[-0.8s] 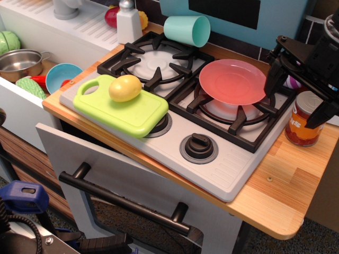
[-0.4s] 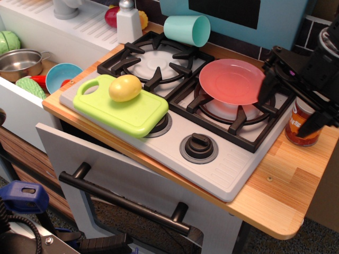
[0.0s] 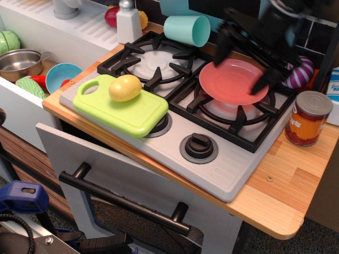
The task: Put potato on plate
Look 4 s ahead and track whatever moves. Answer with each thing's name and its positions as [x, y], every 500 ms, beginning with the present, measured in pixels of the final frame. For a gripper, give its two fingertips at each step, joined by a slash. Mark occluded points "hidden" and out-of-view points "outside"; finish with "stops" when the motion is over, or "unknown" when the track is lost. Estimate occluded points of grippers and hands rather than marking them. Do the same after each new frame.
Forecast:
yellow potato: [125, 88] [125, 88] [125, 88] [125, 88] [125, 88] [124, 88] [122, 88] [136, 65] [206, 68]
black robot gripper: [216, 65]/[253, 93] [150, 67]/[186, 93] [99, 69]/[136, 92] [100, 72]/[135, 95] [101, 75]/[133, 97] [102, 84]/[131, 104] [104, 94]/[128, 107] [120, 71]/[145, 85] [189, 72]/[213, 90]

